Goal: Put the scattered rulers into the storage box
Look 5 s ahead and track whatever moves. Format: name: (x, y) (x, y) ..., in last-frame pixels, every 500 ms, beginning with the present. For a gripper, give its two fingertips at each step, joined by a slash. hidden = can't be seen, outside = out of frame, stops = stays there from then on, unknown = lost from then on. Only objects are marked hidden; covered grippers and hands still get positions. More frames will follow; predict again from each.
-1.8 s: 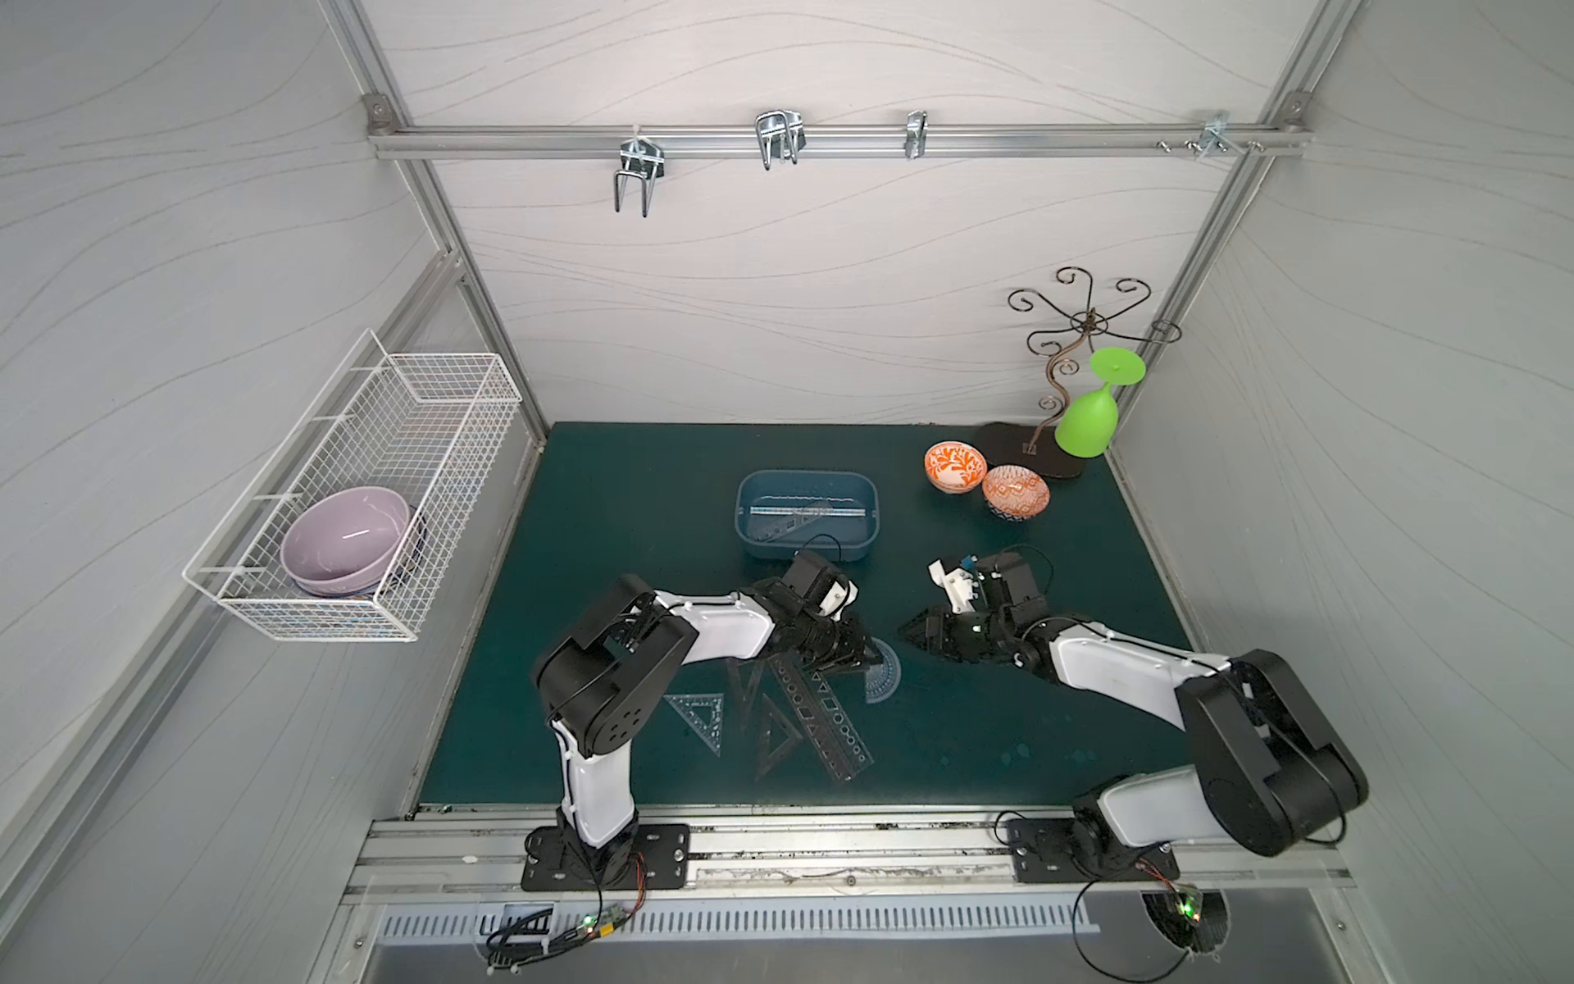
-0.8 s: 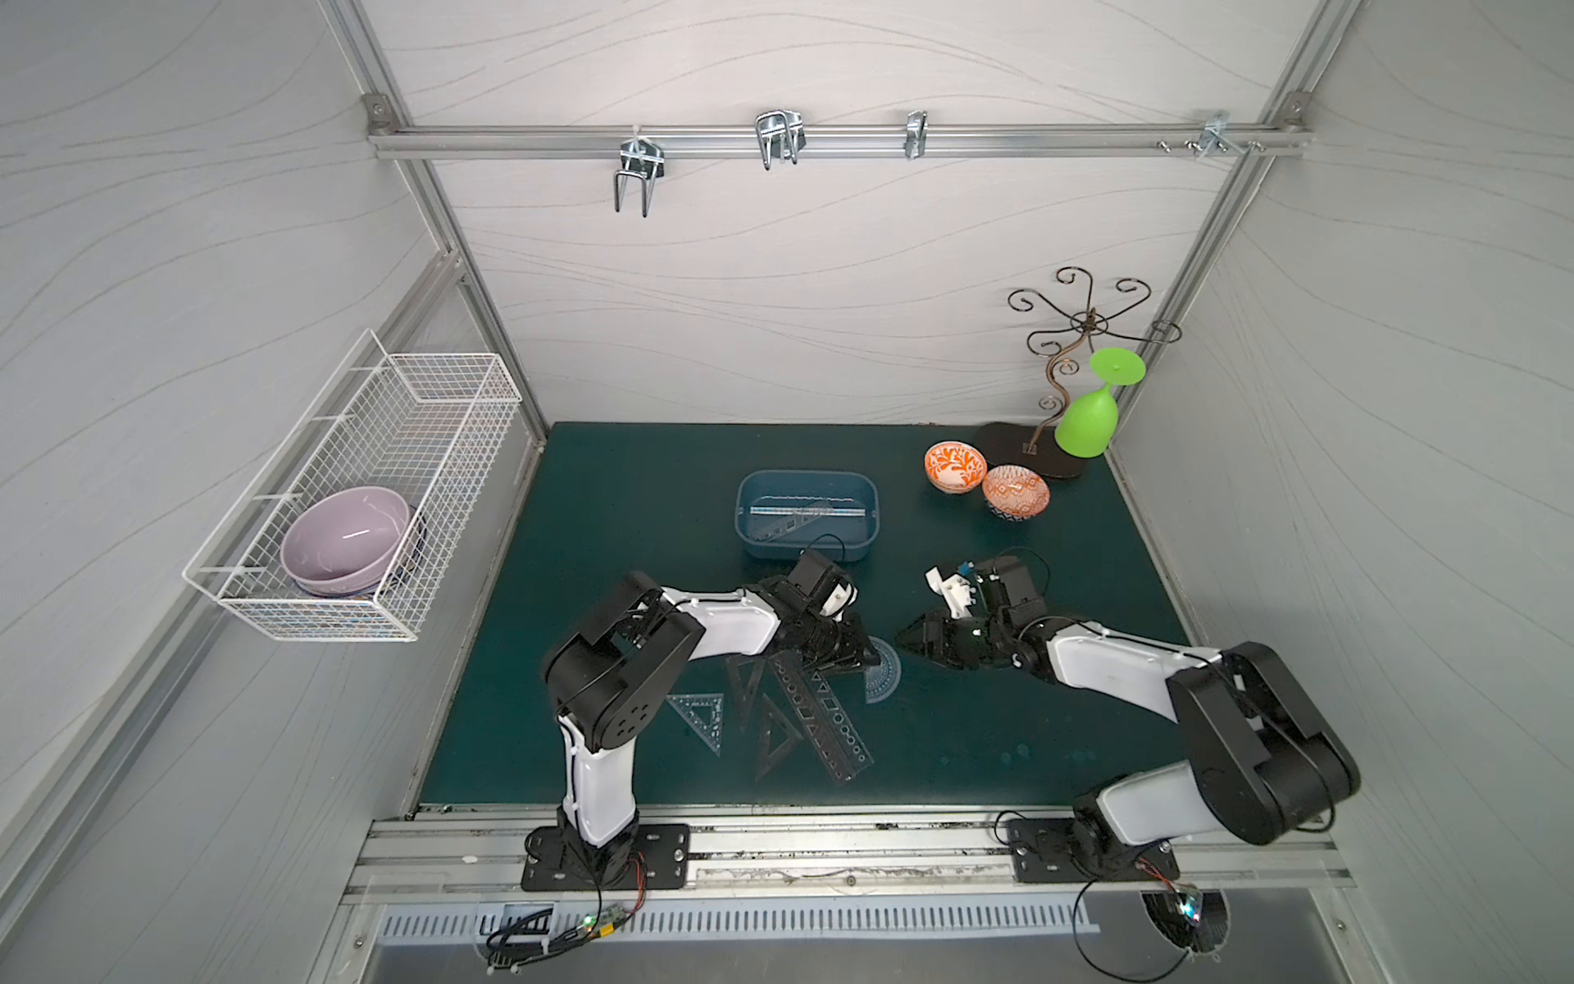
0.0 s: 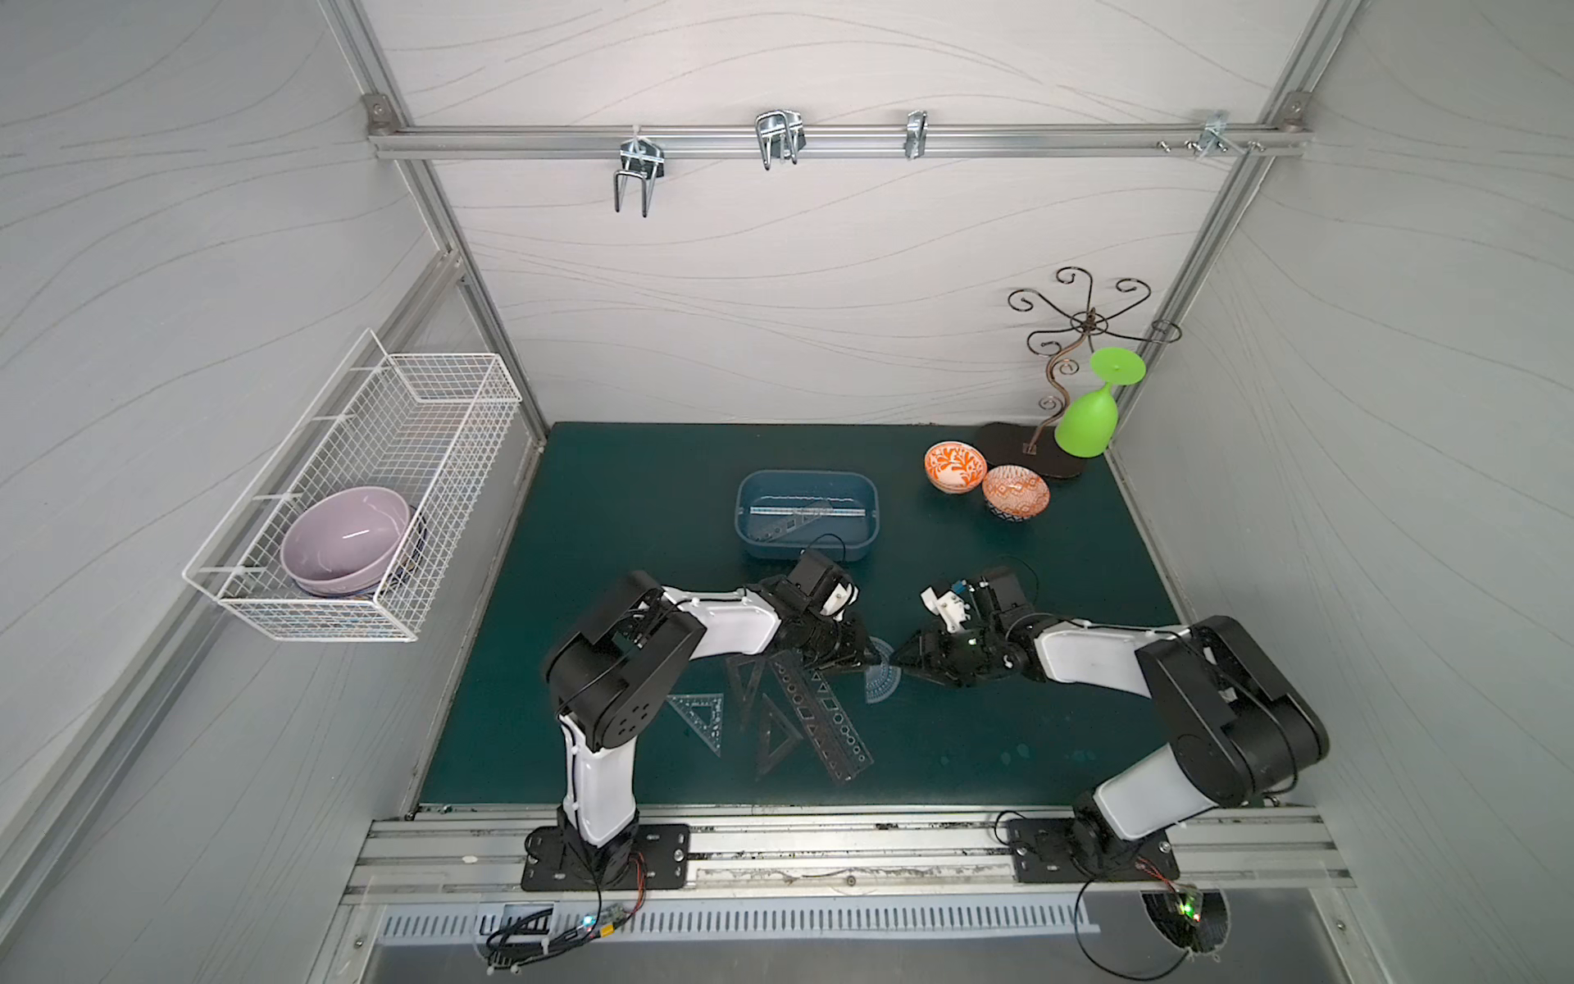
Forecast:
clear blue protractor: (880, 669) (880, 669) (879, 668) (877, 652) (855, 566) (823, 479) (805, 486) (794, 510) stops
left gripper: (878, 662)/(880, 654) (878, 662)/(880, 654) (877, 662)/(879, 654) (842, 640)/(845, 631) (793, 599)/(798, 591) (771, 578)/(777, 571) (767, 577)/(775, 569) (767, 579)/(775, 571) (767, 583)/(775, 576) (770, 615)/(778, 608) (771, 641)/(778, 633)
right gripper: (888, 659)/(905, 672) (888, 662)/(905, 674) (889, 660)/(901, 670) (887, 643)/(893, 650) (867, 557)/(872, 563) (833, 474)/(838, 479) (814, 478)/(819, 485) (803, 499)/(807, 507) (807, 497)/(815, 506) (817, 551)/(828, 564) (821, 646)/(835, 661)

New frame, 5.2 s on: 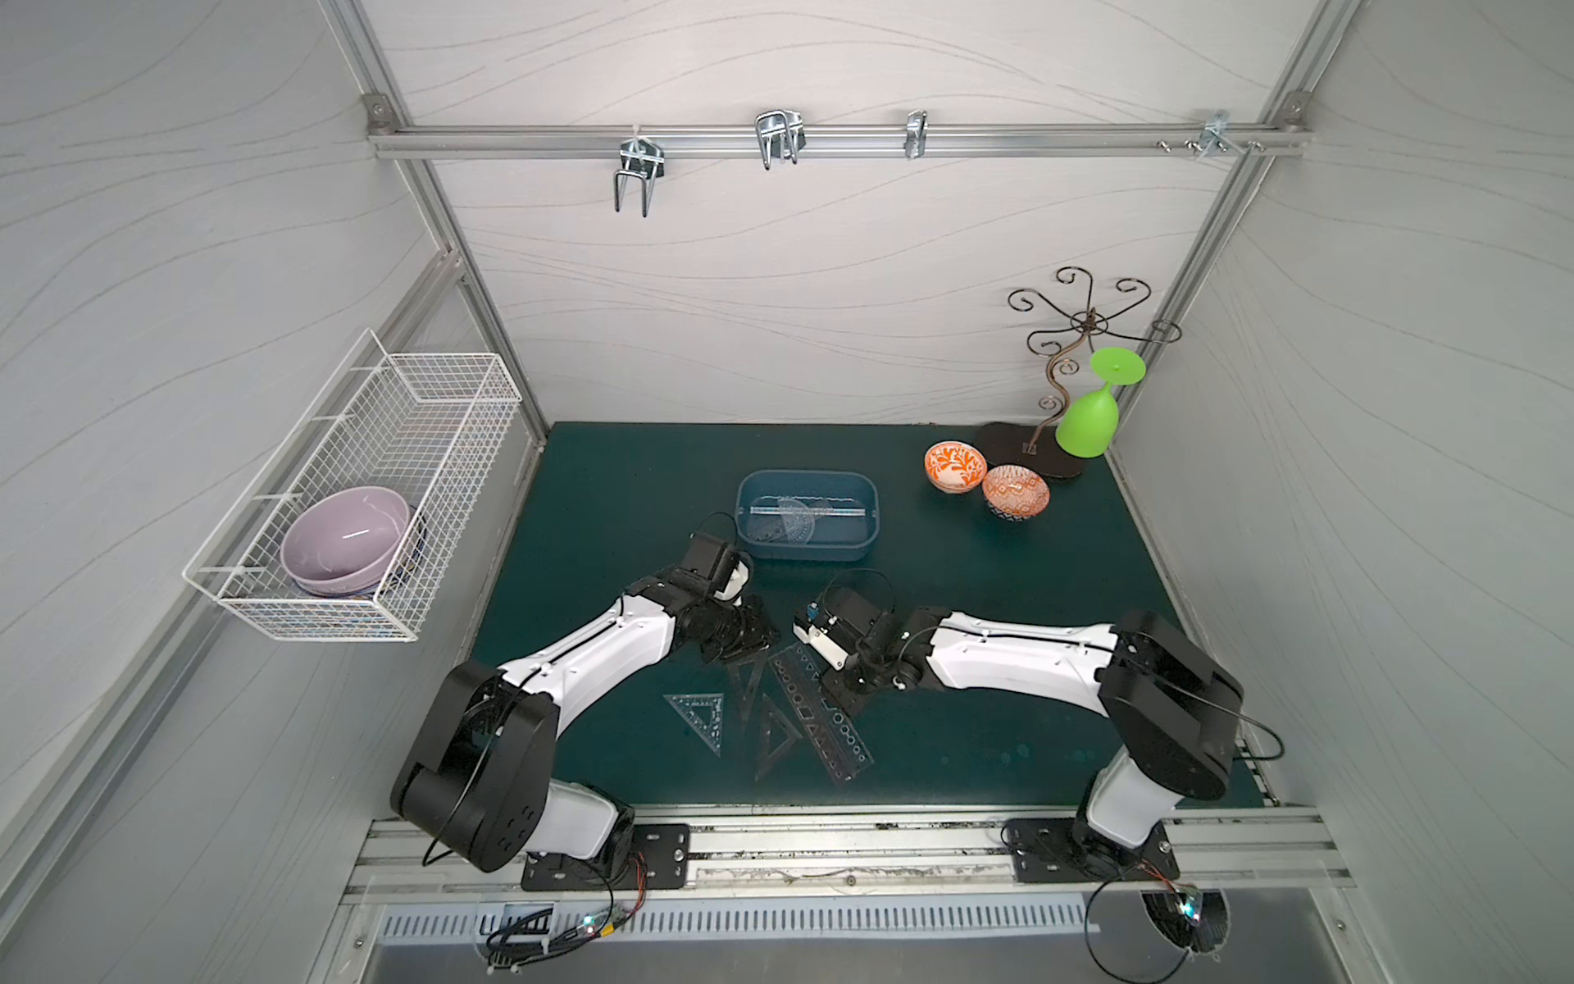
clear stencil ruler: (831, 704) (831, 704) (831, 704) (836, 696) (861, 672) (861, 669) (854, 672) stops
left gripper: (770, 645)/(777, 637) (770, 647)/(777, 640) (770, 647)/(777, 640) (770, 647)/(777, 640) (782, 647)/(790, 640) (790, 647)/(797, 640) (794, 647)/(801, 639) (802, 645)/(809, 637) (836, 649)/(841, 642) stops
right gripper: (821, 684)/(836, 699) (819, 696)/(834, 708) (819, 699)/(834, 711) (826, 691)/(841, 704) (861, 664)/(876, 679) (885, 694)/(898, 701) (869, 706)/(882, 713) (851, 708)/(863, 713) (872, 658)/(884, 667) (873, 654)/(885, 664) (861, 669)/(875, 678)

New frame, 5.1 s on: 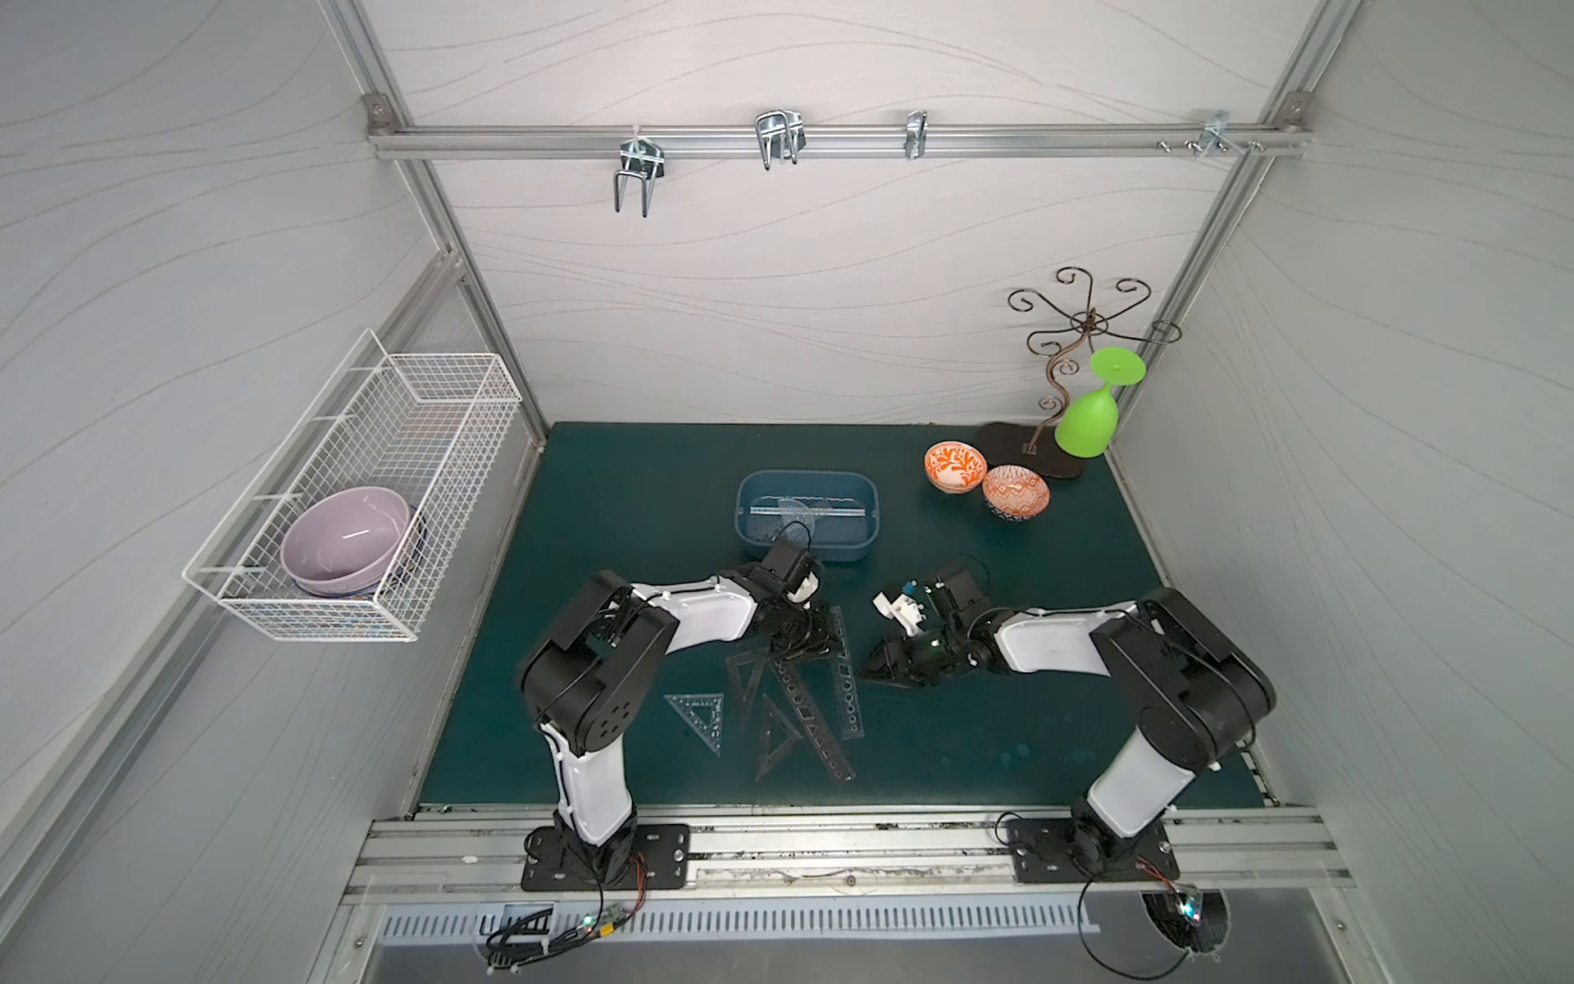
clear stencil ruler: (844, 672) (843, 672) (840, 672) (840, 663) (855, 619) (862, 578) (866, 558) (869, 569) (865, 589) (863, 593) (856, 573)
left gripper: (839, 652)/(844, 645) (836, 652)/(841, 645) (835, 652)/(840, 644) (826, 644)/(832, 631) (817, 613)/(830, 586) (830, 616)/(846, 591) (837, 616)/(856, 593) (846, 615)/(860, 602) (835, 631)/(843, 623) (831, 635)/(839, 627) (817, 625)/(834, 608)
right gripper: (858, 672)/(873, 681) (843, 666)/(860, 676) (841, 662)/(854, 673) (842, 652)/(849, 660) (857, 607)/(862, 615) (865, 569)/(870, 576) (868, 551)/(873, 558) (886, 535)/(900, 548) (901, 525)/(920, 546) (898, 531)/(915, 549) (898, 512)/(905, 522)

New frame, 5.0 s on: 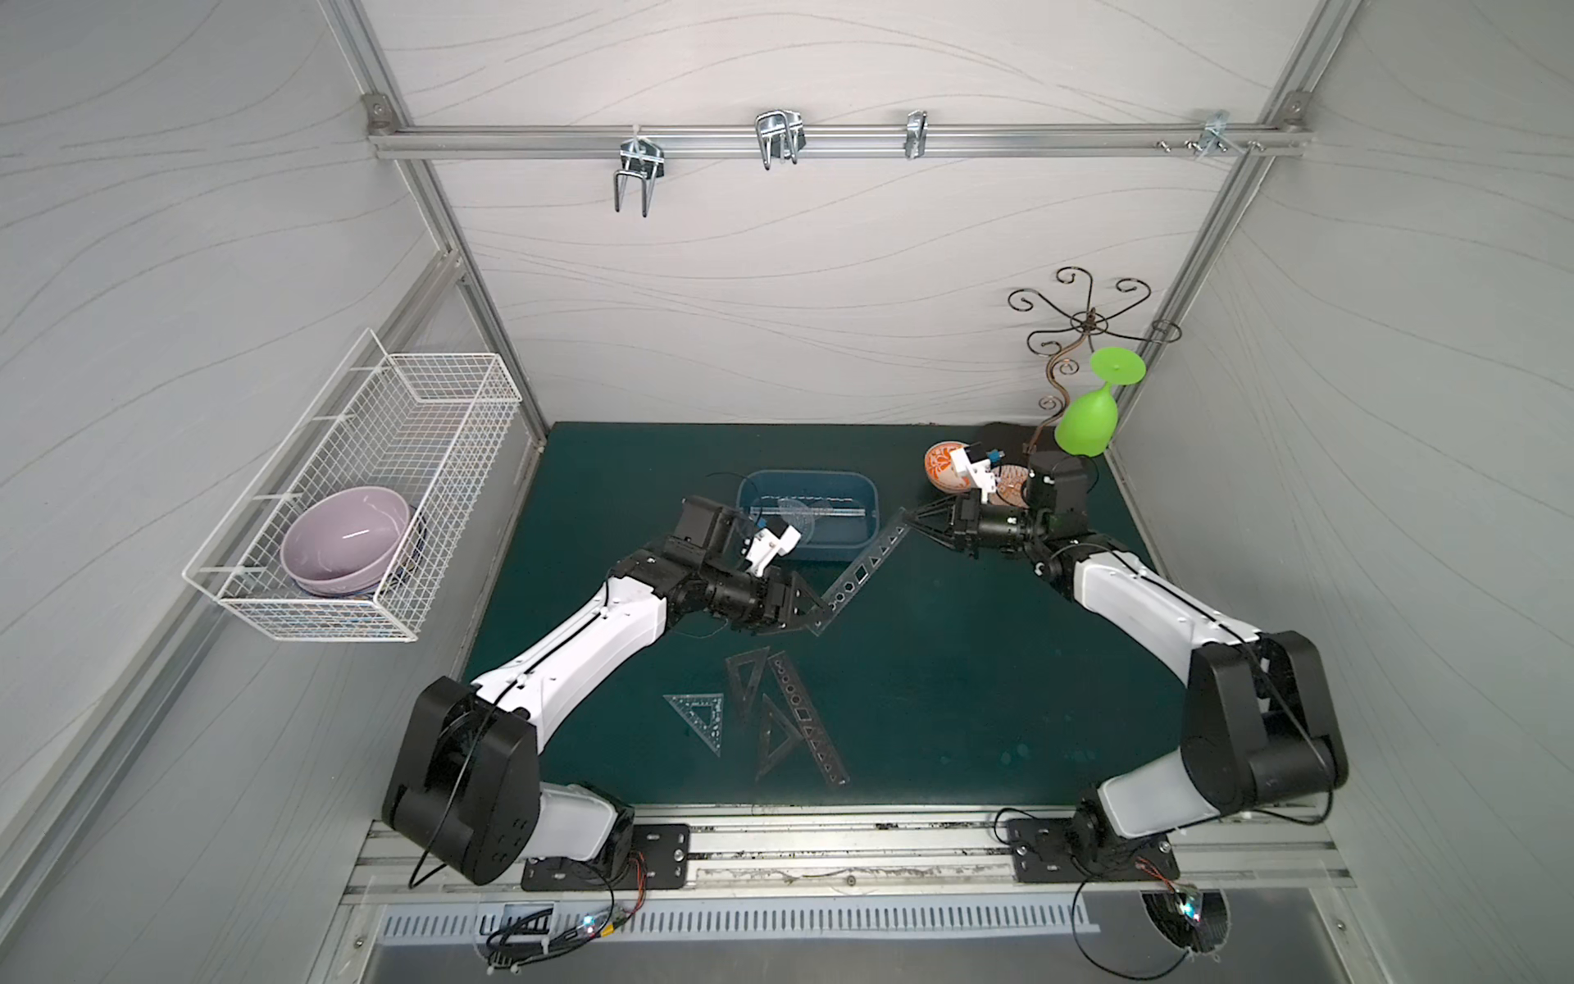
clear stencil ruler: (856, 573) (841, 497) (813, 484) (793, 495) (797, 510) stops
left gripper: (817, 625)/(834, 608) (730, 578)/(740, 558) (733, 581)/(743, 561) (733, 582)/(743, 562) (733, 586)/(743, 566) (750, 625)/(762, 608) (761, 674)/(770, 660) (725, 649)/(735, 637) stops
right gripper: (898, 512)/(905, 522) (883, 455)/(888, 462) (845, 445)/(850, 453) (828, 451)/(835, 461) (852, 446)/(863, 462) (851, 492)/(868, 512) (828, 649)/(845, 664) (794, 704)/(812, 718) (777, 701)/(794, 718) (777, 704)/(794, 718) (800, 683)/(816, 698)

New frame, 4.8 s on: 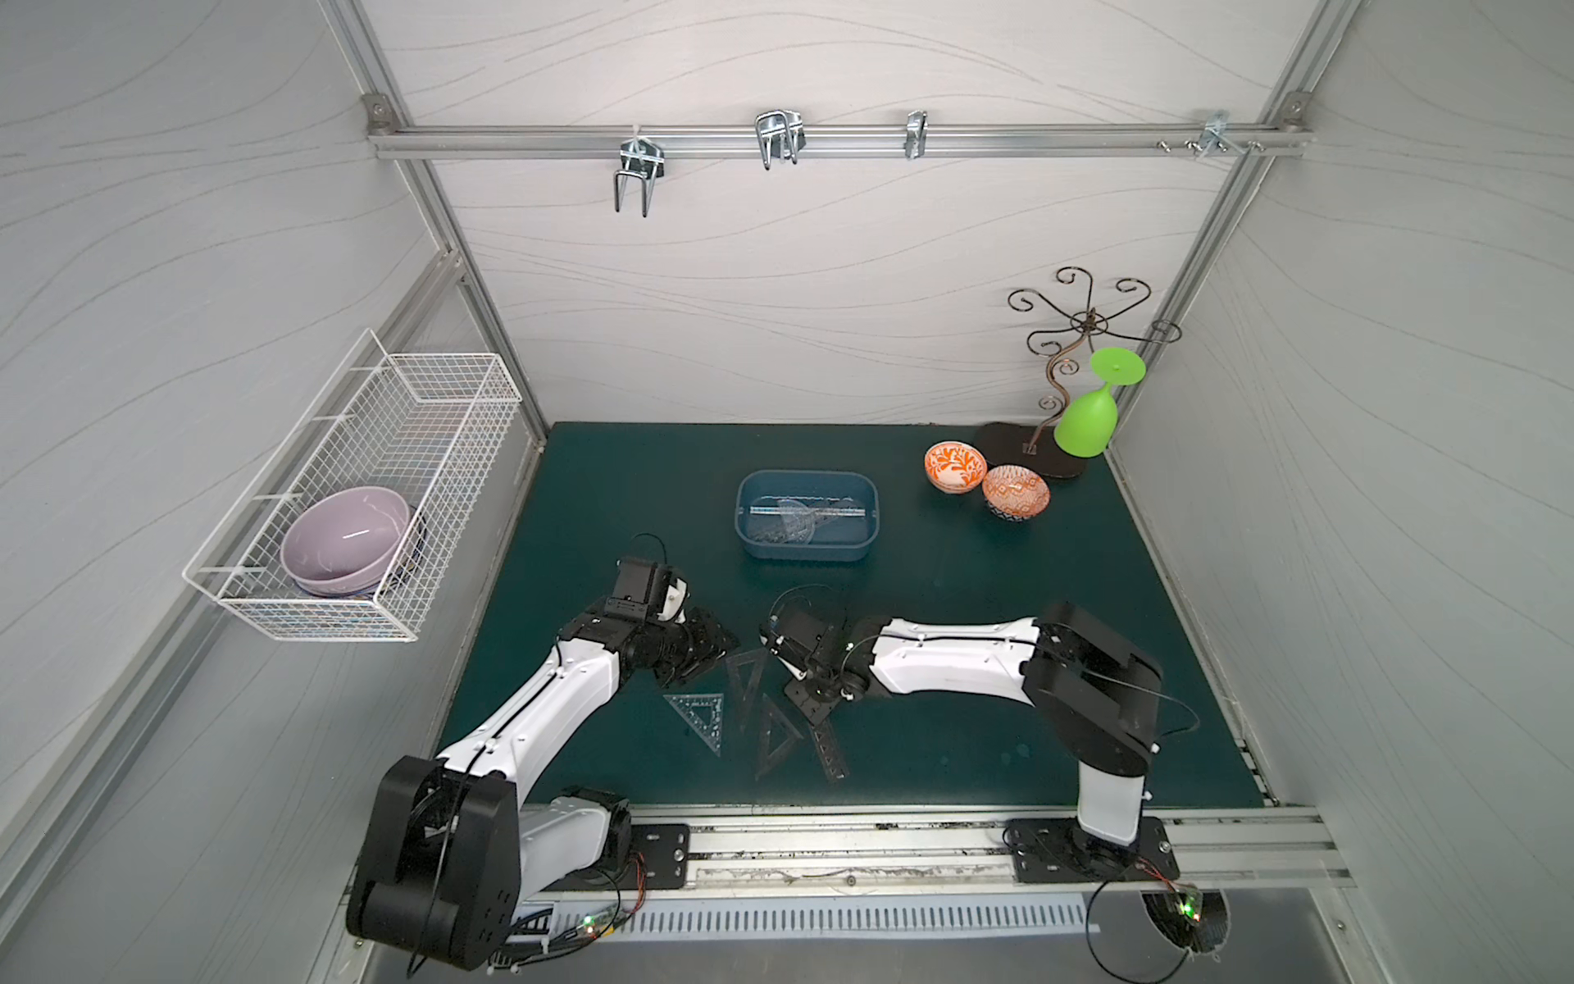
left gripper: (728, 654)/(738, 642) (738, 654)/(748, 642) (764, 663)/(774, 651) (775, 667)/(784, 654) (785, 671)/(795, 659) (796, 669)/(806, 656) (802, 662)/(812, 649) (802, 662)/(812, 649) (805, 660)/(815, 647) (814, 654)/(824, 642) (818, 653)/(827, 641)
right gripper: (787, 696)/(804, 711) (819, 664)/(834, 679) (833, 691)/(848, 700) (836, 704)/(850, 711) (847, 684)/(862, 693) (845, 659)/(861, 668) (829, 645)/(847, 654) (824, 646)/(841, 655) (826, 648)/(843, 658) (830, 649)/(847, 659) (839, 648)/(856, 658)

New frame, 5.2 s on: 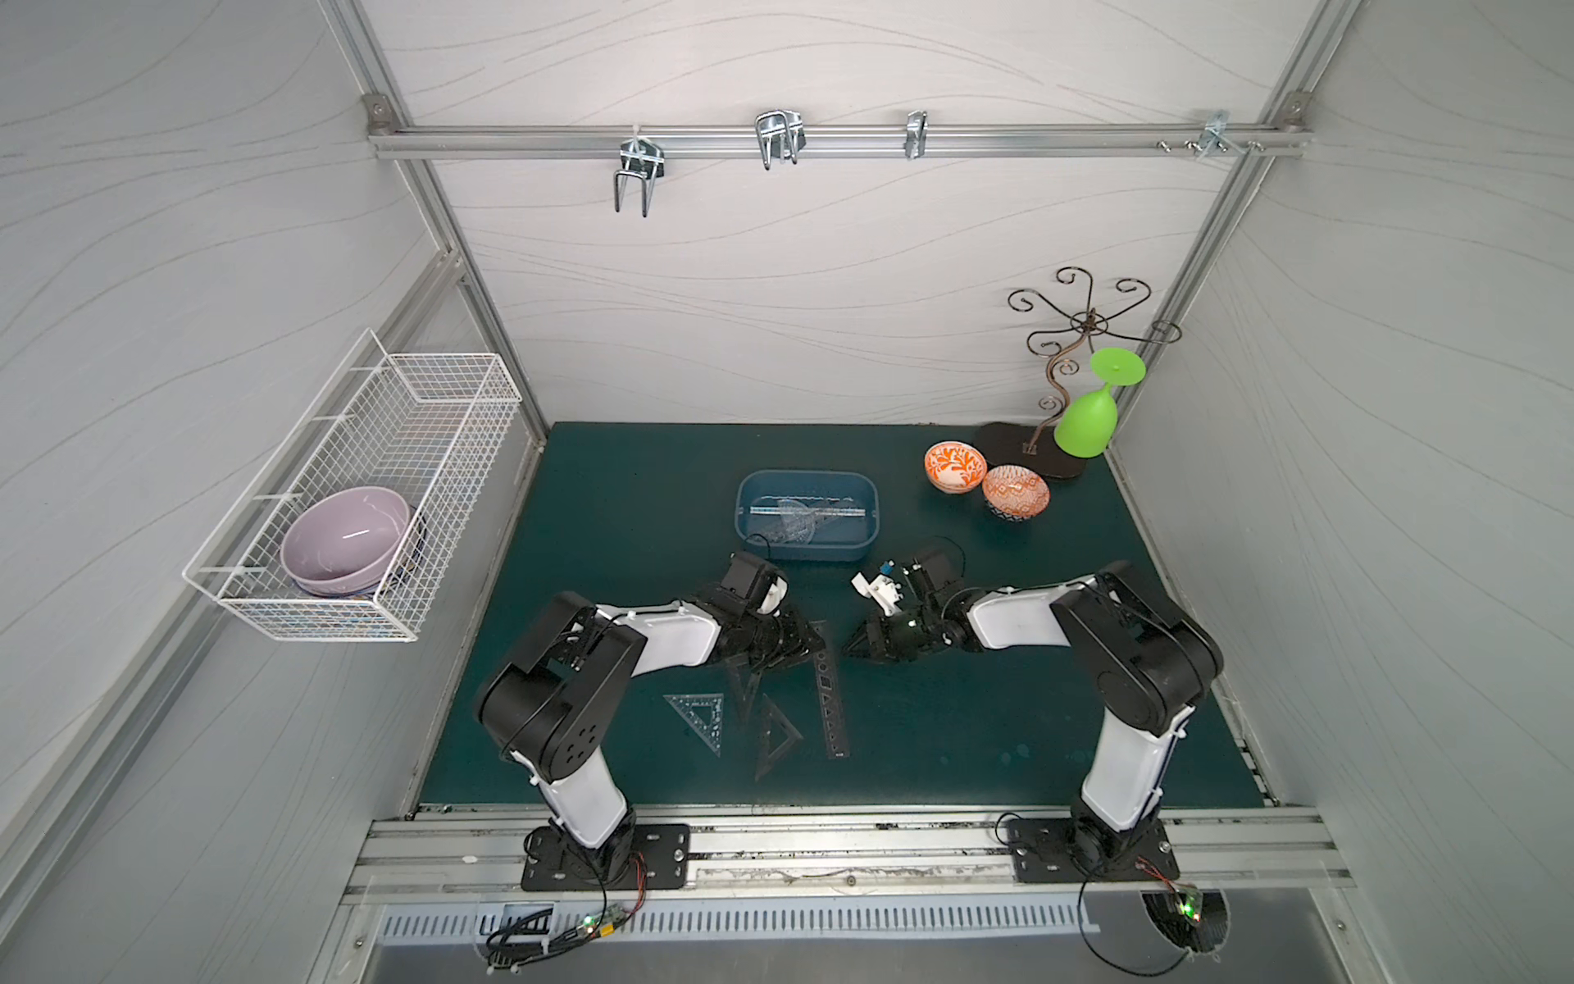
brownish straight ruler: (829, 686) (829, 686) (829, 686) (831, 686) (832, 683) (822, 668) (817, 661) (818, 663) (817, 660) (826, 581) (831, 522)
left gripper: (817, 654)/(826, 642) (809, 654)/(819, 642) (812, 654)/(821, 642) (820, 650)/(828, 640) (824, 643)/(831, 635) (824, 621)/(831, 613) (827, 611)/(834, 603) (828, 612)/(836, 604) (824, 610)/(834, 601) (780, 592)/(789, 574) (753, 585)/(762, 561)
right gripper: (844, 647)/(861, 657) (824, 635)/(841, 645) (826, 642)/(844, 652) (827, 642)/(845, 652) (830, 635)/(847, 646) (835, 601)/(854, 616) (834, 577)/(854, 597) (828, 574)/(845, 592) (824, 577)/(836, 589) (855, 517)/(863, 526) (871, 470)/(878, 477)

